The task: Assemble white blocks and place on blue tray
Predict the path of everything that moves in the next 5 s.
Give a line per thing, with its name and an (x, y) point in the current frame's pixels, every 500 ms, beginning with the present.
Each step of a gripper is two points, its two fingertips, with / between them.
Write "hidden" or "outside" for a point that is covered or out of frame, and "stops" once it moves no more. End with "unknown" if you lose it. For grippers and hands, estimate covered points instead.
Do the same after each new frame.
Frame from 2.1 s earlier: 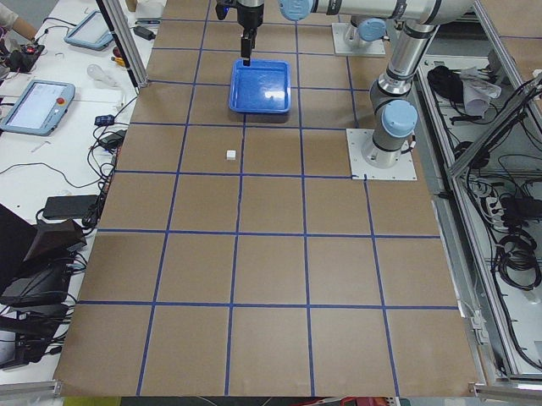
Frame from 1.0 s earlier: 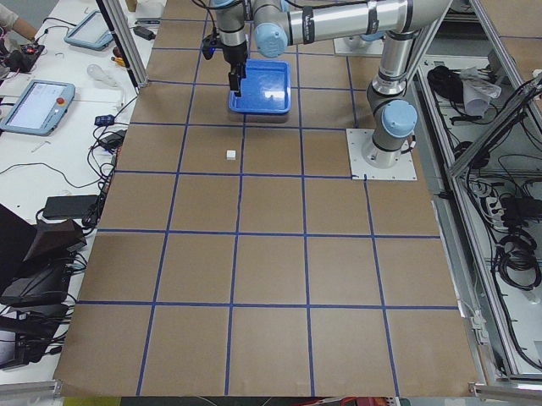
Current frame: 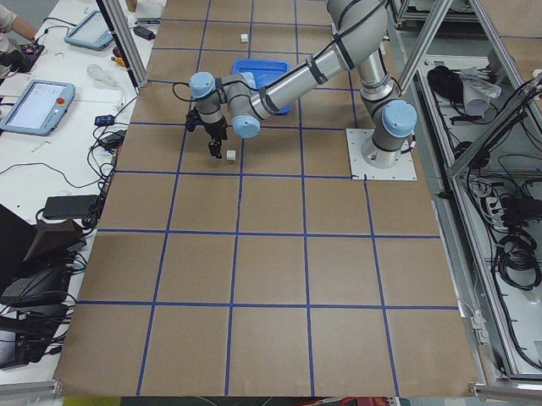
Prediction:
white block: (230, 155) (230, 155) (230, 155) (232, 145) (237, 123) (241, 101) (250, 87) (255, 87) (259, 86) stops
left gripper: (216, 159)/(218, 147) (221, 160)/(223, 149) (226, 160)/(227, 151) (230, 151)/(231, 142) (234, 129)/(236, 121) (238, 107)/(240, 99) (247, 92)/(247, 85) (252, 92)/(252, 85) (257, 92)/(257, 85) (257, 93)/(258, 84) (254, 95)/(255, 85)
right gripper: outside outside outside (235, 14)/(252, 14) (236, 23)/(253, 23) (237, 33)/(253, 33) (237, 37)/(252, 37) (238, 37)/(250, 37) (239, 37)/(249, 37) stops

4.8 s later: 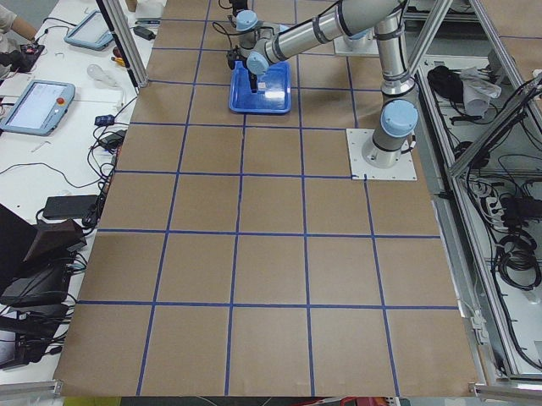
right gripper: (238, 36)/(246, 36) (236, 36)/(244, 36) (238, 43)/(247, 43) (245, 56)/(253, 56) (250, 64)/(258, 64) (253, 71)/(262, 71) (255, 74)/(263, 74) (255, 76)/(264, 76) (256, 78)/(265, 78) (252, 72)/(267, 72) outside

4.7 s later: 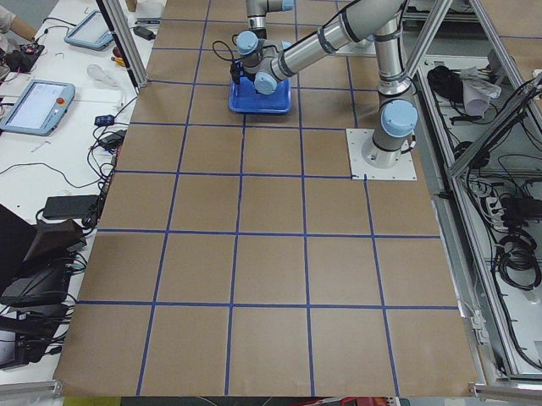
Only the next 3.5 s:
left gripper: (259, 92)/(260, 85) (259, 93)/(260, 84) (260, 93)/(261, 83) (257, 92)/(258, 82) (244, 89)/(245, 79) (238, 82)/(240, 72) (240, 71)/(242, 62) (242, 61)/(244, 52)

